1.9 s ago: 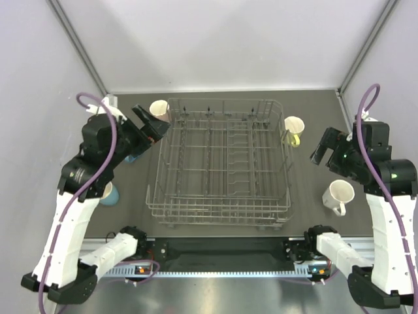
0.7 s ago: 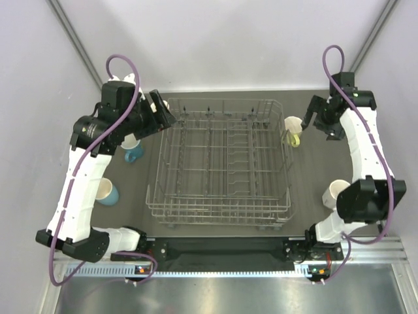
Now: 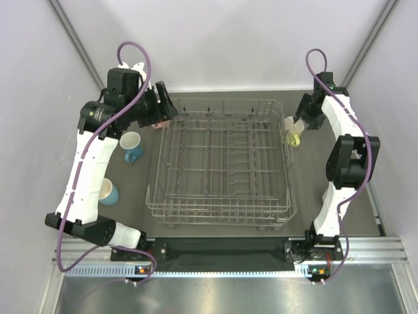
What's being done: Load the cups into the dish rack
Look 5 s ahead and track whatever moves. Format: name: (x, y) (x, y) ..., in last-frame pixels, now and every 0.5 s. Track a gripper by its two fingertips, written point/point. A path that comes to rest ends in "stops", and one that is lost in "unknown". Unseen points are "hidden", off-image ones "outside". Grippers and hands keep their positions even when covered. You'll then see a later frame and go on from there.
yellow mug: (293, 130) (293, 130) (294, 124) (307, 108) (277, 105) (256, 108) (246, 113) (237, 119) (229, 125) (230, 121) (227, 123)
robot's left gripper: (161, 119)/(178, 113) (158, 113)/(172, 110) (160, 114)/(172, 111) (173, 114)/(183, 111) (200, 100)/(208, 87) (213, 105)/(214, 83) (216, 124)/(215, 95) (222, 134)/(224, 105) (226, 136)/(228, 107) stops
robot's right gripper: (296, 123)/(307, 129) (296, 126)/(303, 129) (302, 128)/(303, 128) (318, 113)/(318, 114) (301, 101)/(302, 101) (265, 100)/(265, 100) (260, 99)/(260, 99) (247, 108)/(247, 108) (241, 109)/(241, 109) (241, 110)/(244, 101) (241, 119)/(255, 90)

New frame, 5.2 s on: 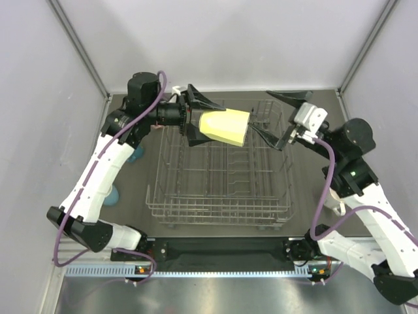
yellow mug: (225, 126) (216, 135) (215, 159) (215, 184) (215, 195) (208, 202) (204, 206) (201, 208) stops
robot's left gripper: (220, 136)/(225, 109) (205, 137)/(221, 123) (206, 174)/(228, 171) (202, 177)/(225, 177) (202, 188)/(225, 189) (196, 195)/(218, 197) (192, 199)/(213, 201) (190, 200)/(211, 202) (189, 203)/(211, 204) stops
robot's right gripper: (249, 121)/(267, 91) (287, 118)/(317, 97) (289, 124)/(319, 110) (289, 129)/(318, 116) (289, 131)/(317, 117) (287, 133)/(316, 119) (287, 134)/(315, 120) (287, 134)/(315, 120) (285, 135)/(313, 120) (283, 137)/(310, 123) (284, 137)/(311, 124)

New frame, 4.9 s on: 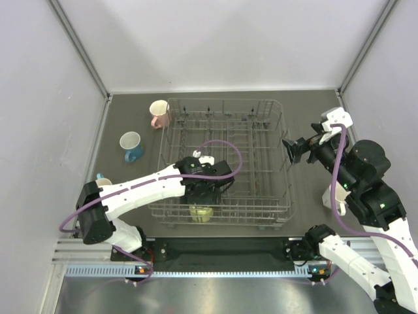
yellow mug: (201, 209) (200, 210) (198, 210) (194, 209) (192, 207) (190, 205) stops
robot's left gripper: (190, 205)/(212, 206) (188, 205)/(212, 206) (189, 204)/(209, 206) (183, 203)/(204, 202) (180, 201)/(198, 190) (175, 202)/(191, 189) (176, 200)/(192, 187) (176, 198)/(195, 183) (184, 185)/(203, 170) (199, 163)/(204, 160) (188, 162)/(203, 157)
robot's right gripper: (284, 137)/(311, 124) (284, 137)/(311, 124) (283, 137)/(310, 124) (279, 137)/(305, 123) (274, 137)/(299, 122) (273, 137)/(297, 123) (273, 137)/(297, 123) (270, 138)/(293, 124) (270, 138)/(294, 124) (271, 138)/(295, 124) (277, 137)/(302, 128)

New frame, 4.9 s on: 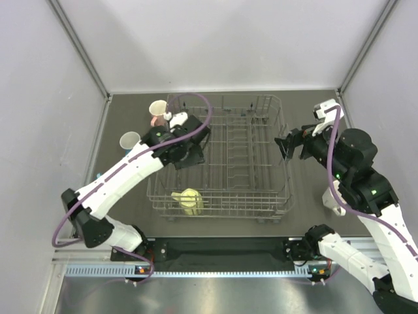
blue mug with yellow flower: (132, 145) (132, 145) (132, 145) (132, 145) (132, 145) (132, 145) (130, 138) (133, 101) (176, 76) (195, 79) (211, 85)
robot's left gripper: (187, 164)/(199, 161) (206, 136)/(221, 132) (192, 124)/(207, 119) (135, 125)/(149, 117) (131, 132)/(143, 127) (136, 140)/(145, 137) (140, 141)/(140, 141) (138, 89)/(138, 89) (170, 67)/(170, 67) (189, 70)/(189, 70) (196, 77)/(196, 77)
robot's right gripper: (277, 137)/(302, 126) (296, 123)/(325, 127) (322, 144)/(349, 157) (313, 143)/(340, 153) (296, 140)/(321, 150) (295, 131)/(319, 139) (294, 124)/(318, 132) (264, 101)/(286, 104) (233, 106)/(243, 96) (227, 105)/(230, 96) (221, 110)/(224, 100)

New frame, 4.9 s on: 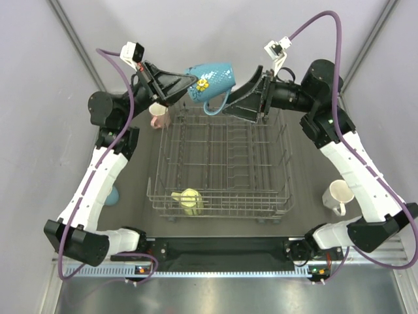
blue mug with yellow flower: (211, 82) (215, 102) (218, 106) (219, 107) (219, 115) (217, 142) (215, 169) (214, 181) (215, 192) (216, 197) (218, 199)
robot's left gripper: (196, 77)/(196, 77) (200, 96)/(200, 96) (206, 100)/(206, 100) (206, 99)/(206, 99) (210, 115)/(206, 106) (169, 125)/(181, 111) (155, 141)/(172, 127) (155, 147)/(172, 133) stops
robot's right gripper: (221, 110)/(223, 100) (224, 110)/(229, 96) (223, 111)/(225, 98) (223, 109)/(223, 100) (220, 119)/(223, 109) (225, 145)/(228, 128) (220, 178)/(219, 160) (220, 186)/(218, 168) (219, 197)/(218, 180) (221, 198)/(220, 182) (221, 202)/(218, 186)

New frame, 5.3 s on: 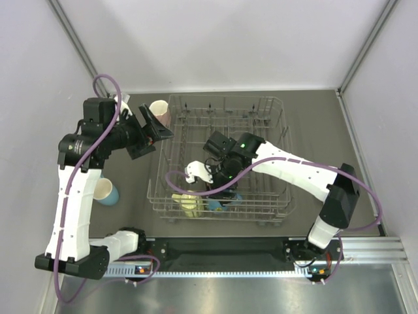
blue mug with yellow flower: (219, 200) (221, 203) (220, 205) (219, 207) stops
robot's left gripper: (156, 147)/(173, 134) (157, 149)/(174, 136) (156, 150)/(173, 136) (158, 154)/(174, 140) (158, 154)/(174, 140) (158, 153)/(175, 140) (159, 152)/(175, 139) (159, 151)/(175, 138) (159, 150)/(175, 135) (148, 148)/(166, 133) (120, 161)/(135, 147)
robot's right gripper: (222, 204)/(219, 188) (223, 206)/(219, 191) (222, 207)/(217, 191) (223, 207)/(218, 192) (224, 208)/(220, 193) (223, 210)/(220, 195) (223, 211)/(219, 194) (220, 210)/(216, 191) (220, 207)/(215, 190) (219, 187)/(218, 170) (224, 151)/(241, 135)

